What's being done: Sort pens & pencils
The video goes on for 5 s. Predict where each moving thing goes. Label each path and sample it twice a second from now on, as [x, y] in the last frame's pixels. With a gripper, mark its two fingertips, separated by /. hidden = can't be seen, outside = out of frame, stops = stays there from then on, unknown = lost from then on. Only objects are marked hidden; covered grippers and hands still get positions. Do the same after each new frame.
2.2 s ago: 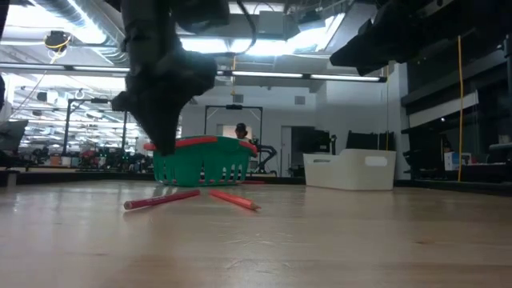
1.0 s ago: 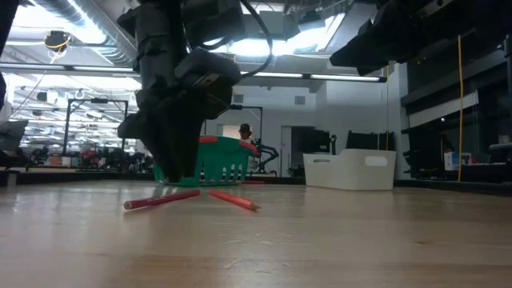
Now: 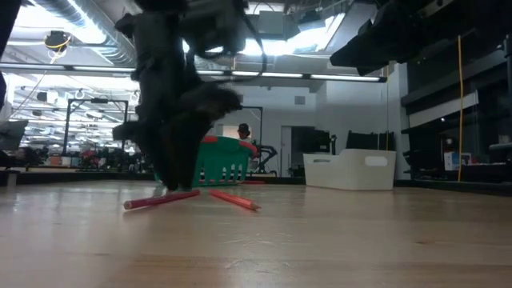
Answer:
dark red pencil: [162, 199] [159, 199] [156, 199] [155, 198] [155, 198] [156, 197] [157, 197] [158, 196] [163, 181] [182, 139] [199, 99]
robot's left gripper: [174, 190]/[185, 189] [157, 212]/[169, 212] [152, 213]/[163, 213] [152, 216]/[161, 217] [155, 214]/[161, 216] [156, 215]/[158, 216] [160, 215]/[161, 215] [168, 198]/[169, 198] [172, 191]/[172, 191] [193, 135]/[193, 135] [206, 97]/[207, 97]
robot's right gripper: [335, 60]/[333, 61] [335, 60]/[333, 61] [334, 60]/[333, 61] [335, 60]/[333, 61] [335, 59]/[333, 61] [335, 59]/[333, 61] [335, 59]/[333, 61] [335, 59]/[333, 61] [336, 61]/[334, 63] [337, 64]/[335, 66] [339, 69]/[337, 70]

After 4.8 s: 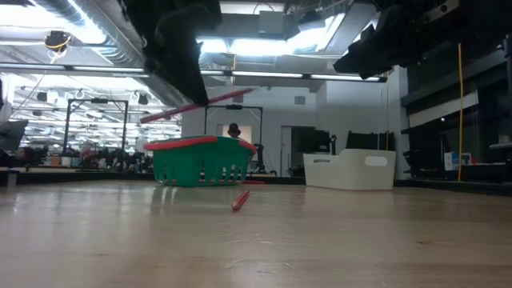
dark red pencil: [198, 105] [202, 98] [204, 99] [201, 100] [200, 106] [201, 116] [194, 124] [194, 132] hidden hidden hidden
robot's left gripper: [204, 106]/[204, 105] [208, 95]/[209, 95] [211, 98]/[211, 98] [204, 102]/[204, 102] [202, 105]/[203, 105] [207, 117]/[207, 117] [197, 126]/[197, 126] [198, 133]/[198, 133] [196, 150]/[196, 150] [201, 151]/[201, 151] [200, 158]/[201, 158]
robot's right gripper: [338, 67]/[336, 68] [340, 70]/[338, 72] [340, 70]/[338, 72] [341, 73]/[339, 74] [343, 76]/[341, 77] [346, 82]/[344, 83] [342, 83]/[340, 84] [340, 84]/[338, 85] [342, 89]/[341, 90] [343, 91]/[341, 91] [344, 93]/[343, 94]

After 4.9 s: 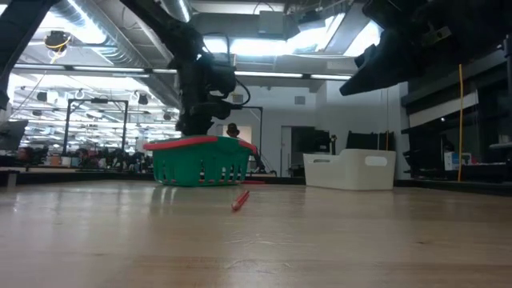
robot's left gripper: [201, 157]/[202, 156] [196, 160]/[197, 160] [198, 157]/[199, 157] [217, 99]/[217, 98] [209, 87]/[209, 86] [179, 107]/[178, 106] [160, 120]/[158, 119] [142, 135]/[139, 134] stops
robot's right gripper: [344, 92]/[342, 93] [345, 95]/[344, 96] [345, 95]/[344, 95] [350, 100]/[348, 101] [367, 114]/[365, 116] [348, 122]/[346, 124] [285, 178]/[285, 178] [262, 193]/[262, 193] [245, 193]/[245, 193] [243, 192]/[243, 192] [253, 195]/[253, 195]

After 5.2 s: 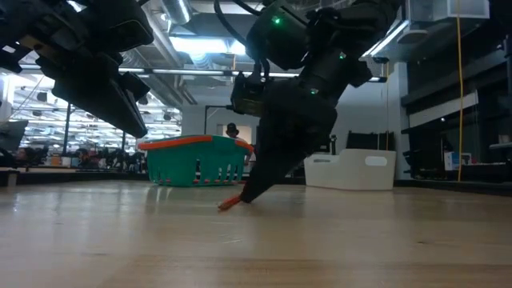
orange pencil: [237, 200] [214, 199] [192, 199] [180, 196] [173, 194] stops
robot's left gripper: [142, 135]/[140, 134] [142, 135]/[140, 134] [142, 135]/[139, 135] [142, 135]/[140, 135] [143, 135]/[140, 135] [143, 135]/[141, 134] [178, 137]/[178, 136] [203, 135]/[206, 131] [202, 170]/[206, 169] [193, 165]/[199, 164] [182, 187]/[188, 187]
robot's right gripper: [245, 205]/[245, 205] [204, 189]/[204, 189] [203, 187]/[203, 187] [192, 203]/[192, 203] [173, 184]/[173, 184] [174, 63]/[174, 64] [247, 49]/[246, 51] [300, 49]/[299, 51] [306, 60]/[304, 62] [311, 71]/[309, 72] [310, 71]/[309, 72]

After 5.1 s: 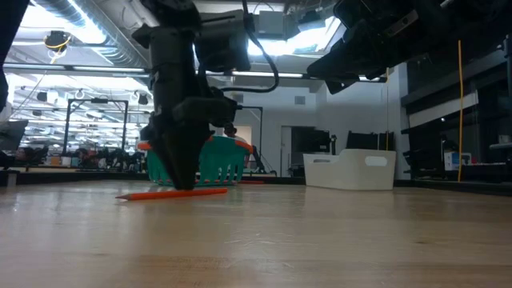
orange pencil: [173, 194] [173, 194] [173, 194] [173, 194] [173, 194] [172, 194] [174, 194] [176, 193] [181, 186] [188, 159] [192, 117]
robot's left gripper: [181, 189]/[187, 190] [180, 193]/[187, 193] [172, 208]/[181, 210] [172, 209]/[180, 211] [169, 209]/[177, 211] [172, 210]/[172, 210] [172, 210]/[173, 210] [184, 195]/[184, 195] [186, 193]/[186, 193] [190, 168]/[190, 168] [198, 102]/[199, 102]
robot's right gripper: [311, 71]/[309, 72] [311, 70]/[310, 71] [315, 67]/[313, 69] [316, 66]/[314, 68] [316, 66]/[314, 68] [316, 66]/[314, 68] [316, 66]/[314, 68] [316, 67]/[314, 69] [317, 68]/[315, 70] [318, 72]/[316, 74] [322, 77]/[320, 78]

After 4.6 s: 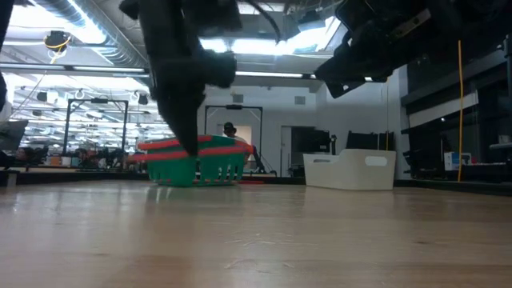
orange pencil: [189, 154] [192, 108] [196, 91] [189, 144] [182, 181] [181, 186] stops
robot's left gripper: [192, 155]/[192, 155] [198, 94]/[198, 94] [198, 89]/[198, 89] [197, 102]/[197, 102] [201, 113]/[201, 113] [208, 127]/[210, 126] [197, 171]/[199, 173] [190, 187]/[191, 191] [188, 187]/[188, 191] [178, 168]/[177, 171] [148, 164]/[148, 164]
robot's right gripper: [319, 73]/[317, 75] [322, 77]/[320, 79] [323, 78]/[321, 80] [323, 78]/[321, 80] [327, 86]/[325, 87] [325, 84]/[323, 85] [328, 81]/[326, 82] stops

